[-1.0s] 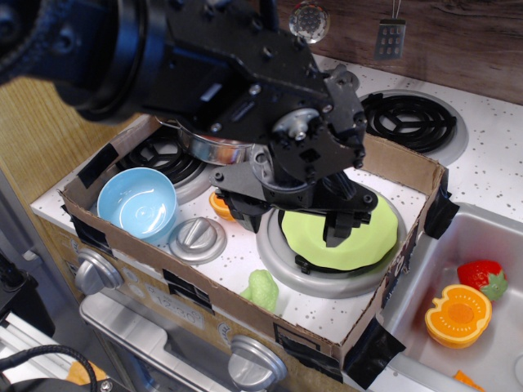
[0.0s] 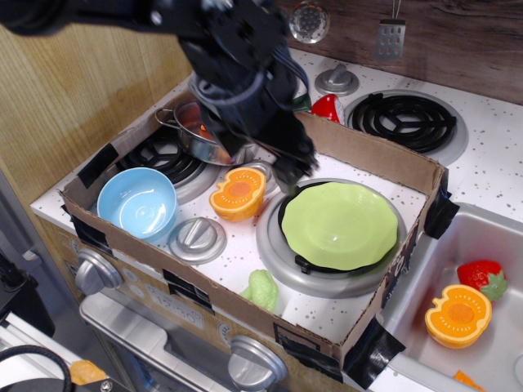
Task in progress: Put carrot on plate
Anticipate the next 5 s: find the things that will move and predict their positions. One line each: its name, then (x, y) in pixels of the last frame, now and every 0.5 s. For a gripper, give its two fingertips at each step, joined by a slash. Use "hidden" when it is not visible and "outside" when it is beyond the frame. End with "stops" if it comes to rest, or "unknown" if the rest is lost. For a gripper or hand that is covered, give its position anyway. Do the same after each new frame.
orange toy carrot: (254, 116) (254, 116) (254, 116) (254, 116) (254, 116) (253, 117) (247, 120) (242, 91) (242, 70) (303, 151) (346, 184)
black robot gripper: (235, 155)/(288, 190) (243, 118)/(270, 144) (248, 88)/(244, 114) (258, 81)/(241, 105) (267, 91)/(244, 119) (276, 119)/(251, 148) (270, 131)/(254, 151) (267, 104)/(255, 122) (288, 78)/(288, 93) (354, 146)/(374, 158) (387, 176)/(410, 186)

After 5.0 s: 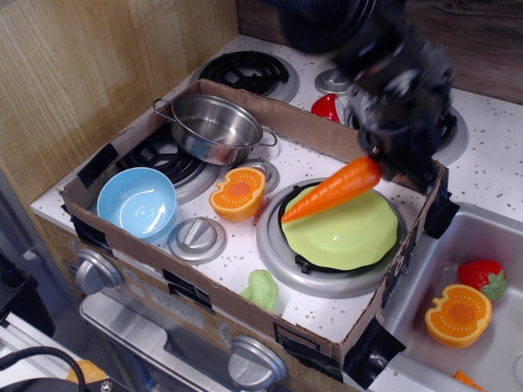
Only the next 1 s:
orange toy carrot: (346, 184) (329, 196) (320, 199)
black robot gripper: (387, 176)/(410, 186) (370, 181)/(399, 198) (353, 151)/(388, 181)

